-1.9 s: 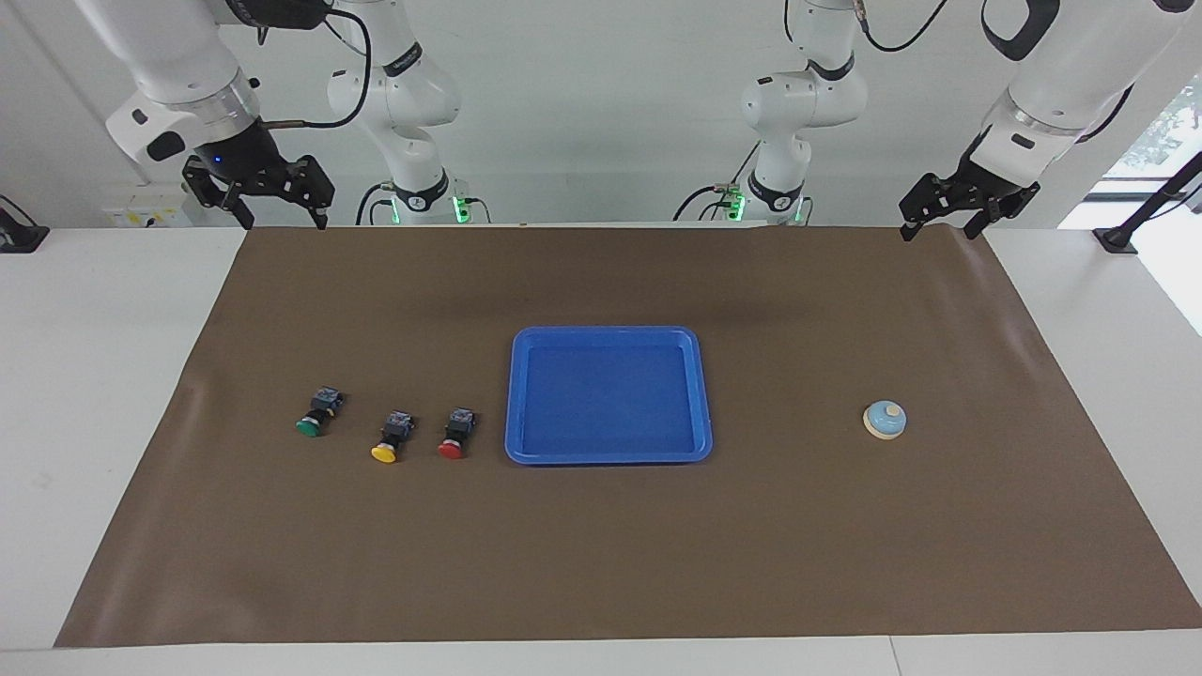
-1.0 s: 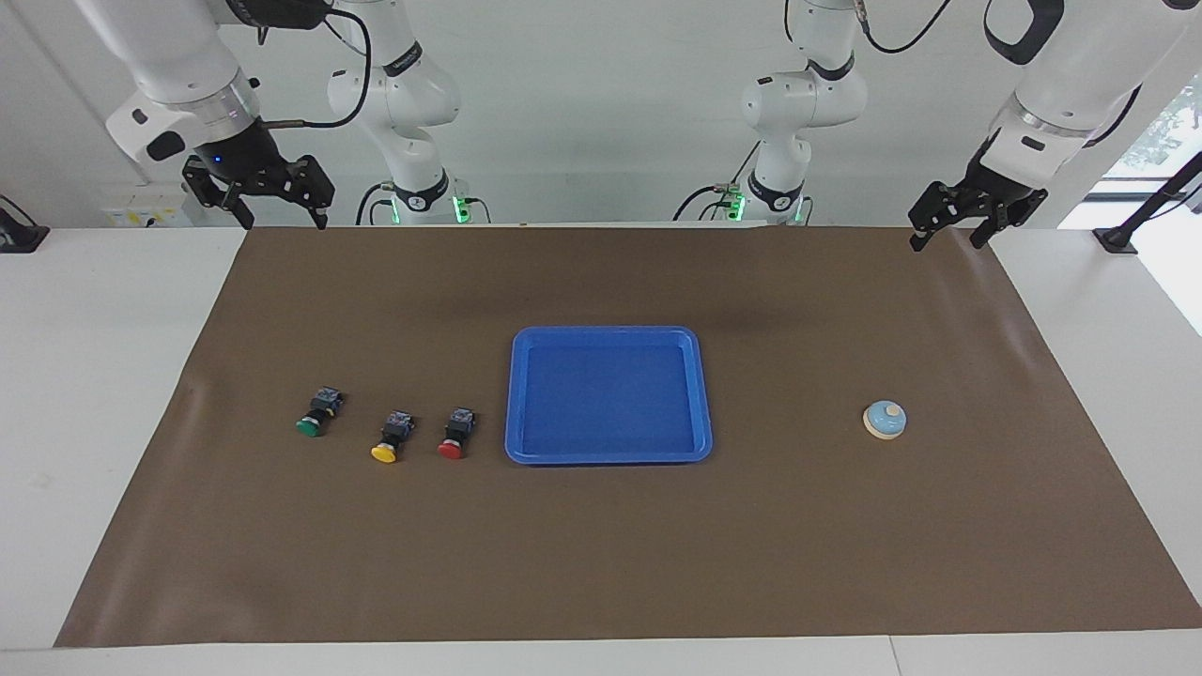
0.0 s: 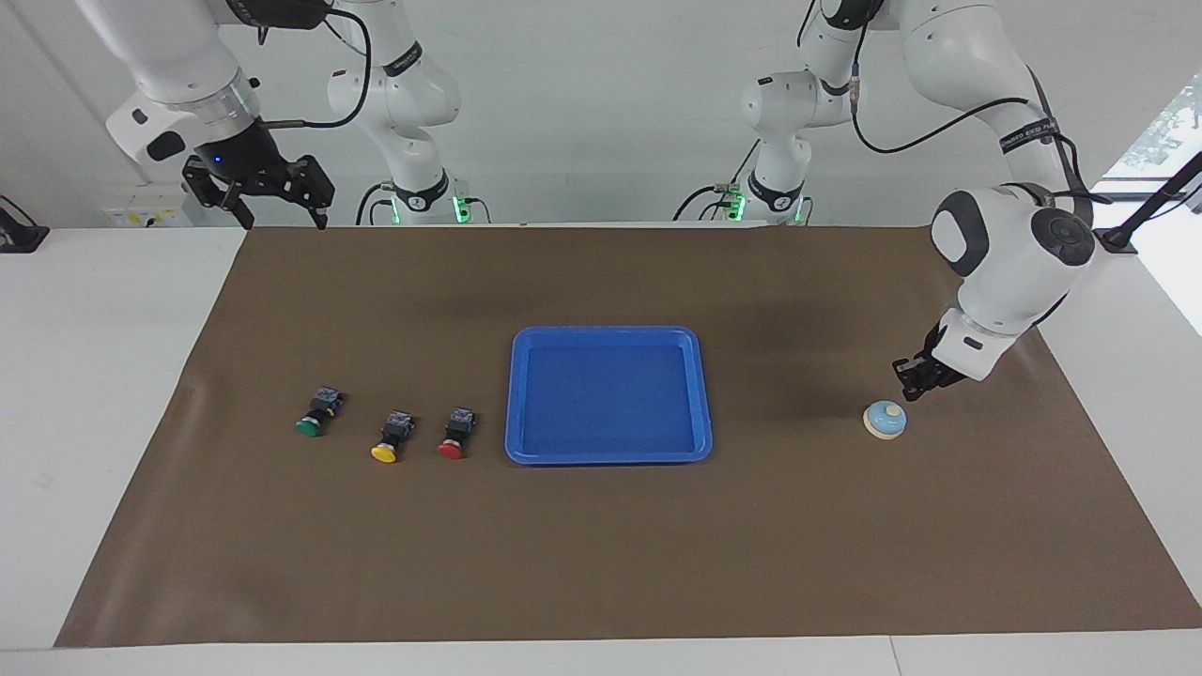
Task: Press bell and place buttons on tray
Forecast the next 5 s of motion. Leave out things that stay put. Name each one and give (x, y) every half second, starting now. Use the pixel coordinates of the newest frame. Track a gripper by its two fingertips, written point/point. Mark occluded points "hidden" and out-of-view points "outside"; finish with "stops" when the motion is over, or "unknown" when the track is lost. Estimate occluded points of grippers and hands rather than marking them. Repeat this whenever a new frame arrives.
robot's left gripper: (913, 394)/(914, 394) (903, 404)/(904, 404) (894, 408)/(895, 407) (915, 390)/(916, 390) (938, 290)/(967, 287) (933, 236)/(989, 232) stops
robot's right gripper: (251, 223)/(320, 223) (251, 223)/(320, 223) (251, 223)/(320, 223) (251, 223)/(320, 223) (251, 223)/(320, 223) (251, 223)/(319, 223) (250, 222)/(319, 223) (256, 245)/(322, 247) (277, 293)/(335, 299) (290, 350)/(342, 360) (293, 377)/(342, 388)

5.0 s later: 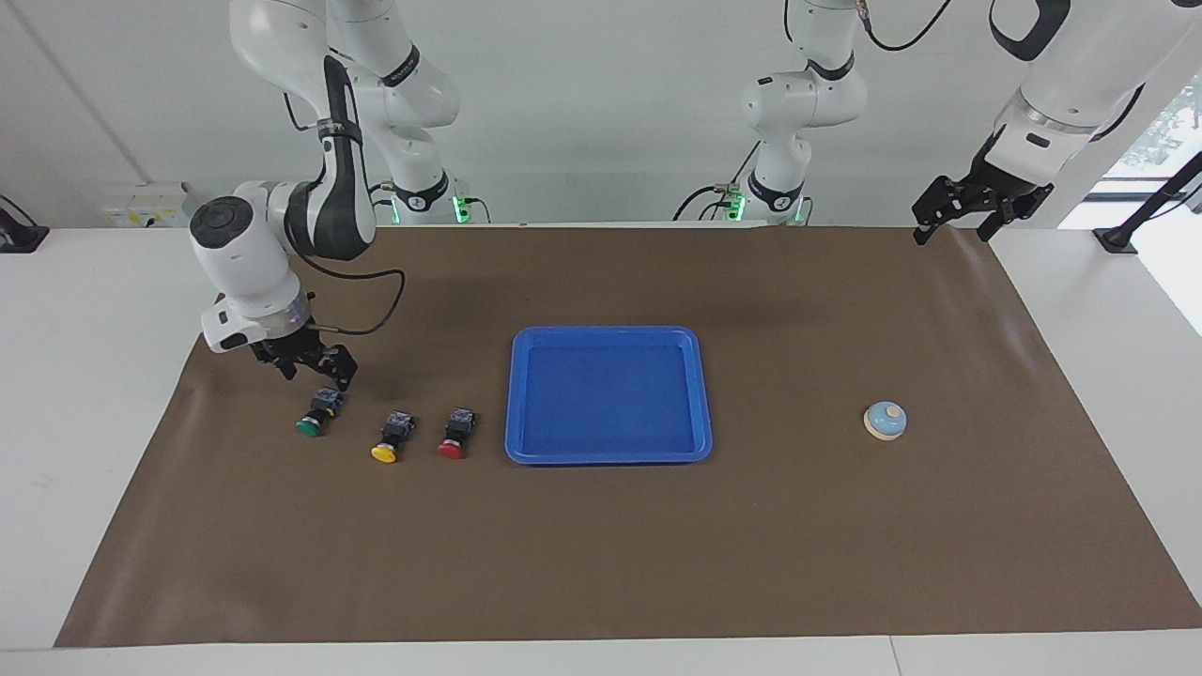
green push button: (319, 413) (319, 413) (319, 413) (321, 413) (320, 413) (339, 405) (427, 382) (512, 383) (547, 387) stops
robot's right gripper: (293, 376)/(342, 387) (294, 397)/(342, 410) (300, 401)/(345, 414) (310, 406)/(344, 416) (318, 410)/(338, 416) (318, 393)/(341, 398) (436, 370)/(461, 373) (527, 366)/(551, 370) (541, 388)/(562, 392) (536, 386)/(563, 391) (509, 371)/(558, 385)

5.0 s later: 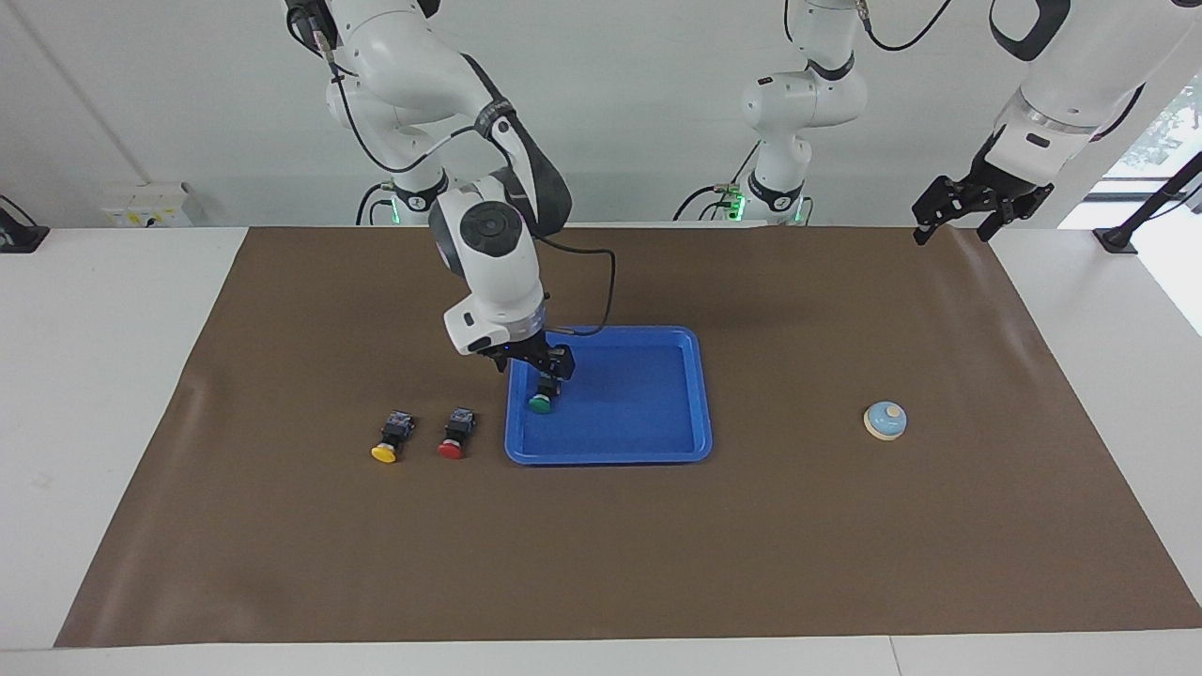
red push button: (456, 434) (456, 434) (456, 434) (456, 434) (456, 434) (456, 434) (450, 425) (526, 400) (587, 390) (600, 396) (599, 396)
robot's right gripper: (504, 369)/(554, 383) (442, 379)/(492, 398) (433, 410)/(481, 427) (433, 419)/(481, 433) (437, 422)/(479, 435) (448, 428)/(469, 434) (442, 416)/(463, 423) (519, 382)/(542, 386) (584, 389)/(605, 392) (591, 394)/(612, 397) (574, 383)/(620, 395)

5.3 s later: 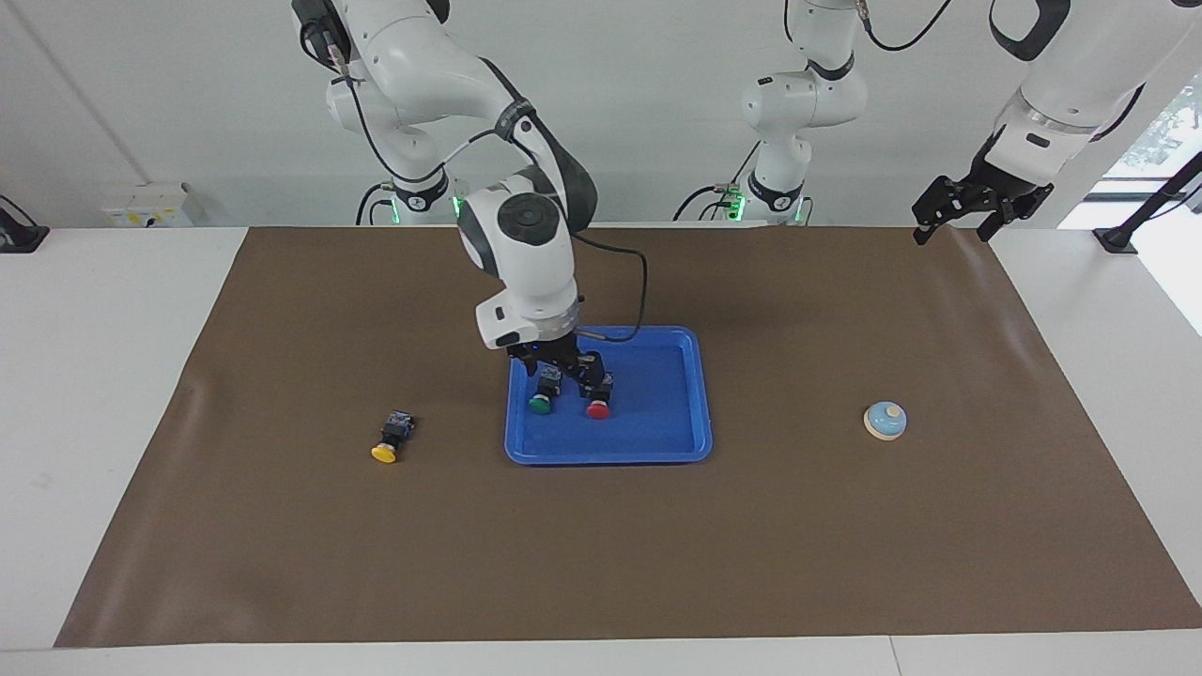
yellow push button: (393, 438) (393, 438) (393, 438) (393, 438) (393, 438) (394, 437) (476, 407) (582, 373) (627, 364) (632, 374) (633, 377)
robot's right gripper: (534, 374)/(582, 393) (414, 380)/(462, 403) (371, 401)/(412, 426) (375, 418)/(417, 439) (387, 427)/(413, 440) (392, 429)/(411, 438) (469, 398)/(491, 405) (579, 361)/(602, 362) (620, 365)/(642, 365) (620, 373)/(642, 373) (604, 366)/(652, 368)

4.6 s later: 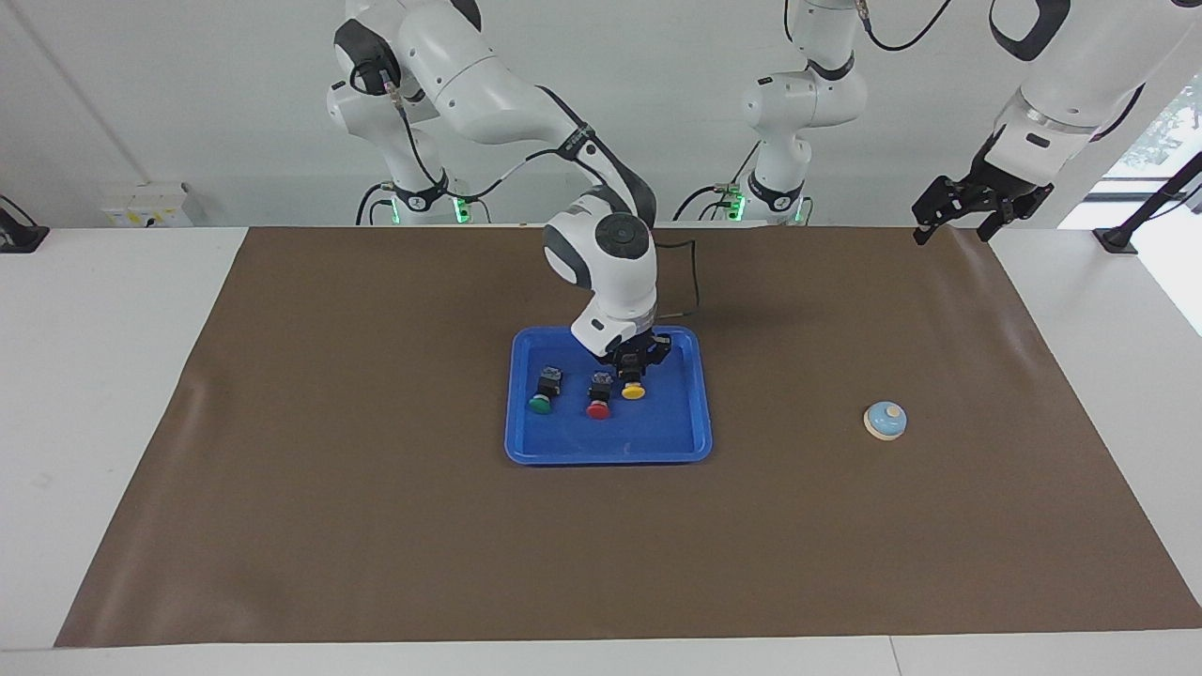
robot's left gripper: (925, 237)/(984, 233) (925, 237)/(984, 233) (925, 237)/(984, 233) (925, 237)/(984, 233) (922, 237)/(981, 233) (921, 244)/(981, 241) (950, 340)/(974, 337) (931, 387)/(932, 387) (914, 396)/(915, 396) (913, 405)/(914, 405) (903, 413)/(903, 413)
robot's right gripper: (616, 373)/(644, 373) (598, 363)/(648, 367) (494, 336)/(549, 350) (374, 303)/(437, 309) (259, 248)/(325, 249) (243, 216)/(311, 217) stops

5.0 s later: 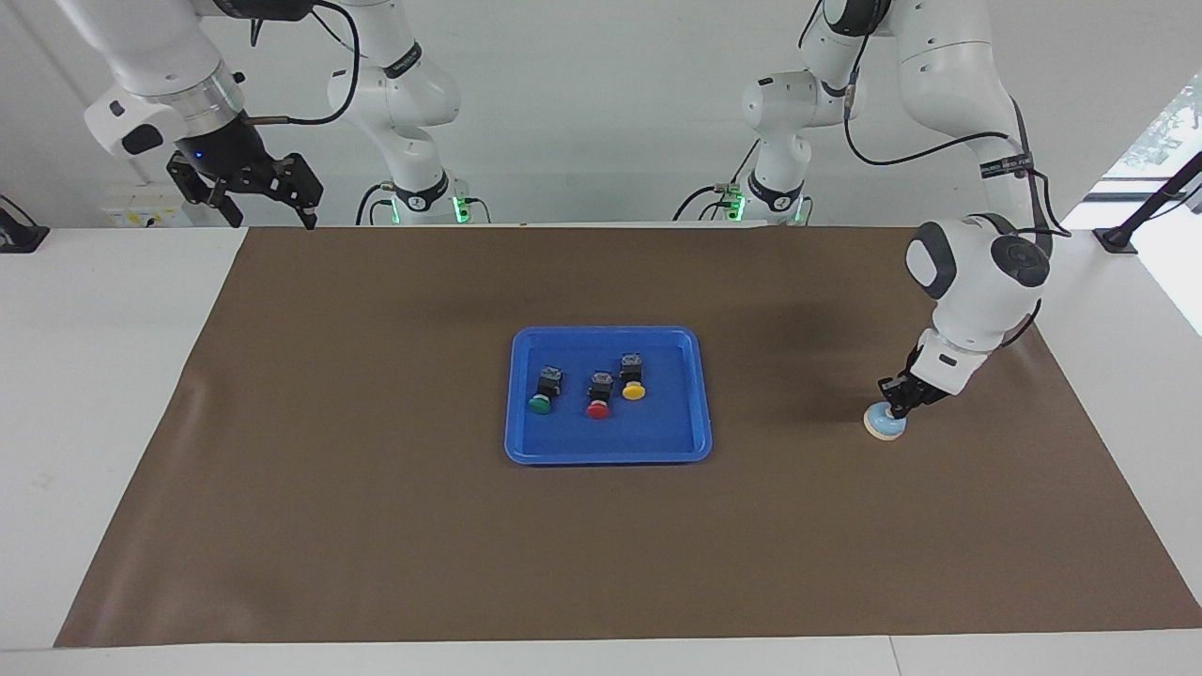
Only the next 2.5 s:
robot's left gripper: (902, 413)/(902, 413) (903, 407)/(903, 407) (935, 305)/(944, 304) (928, 220)/(984, 216) (916, 227)/(976, 224) (904, 227)/(964, 226)

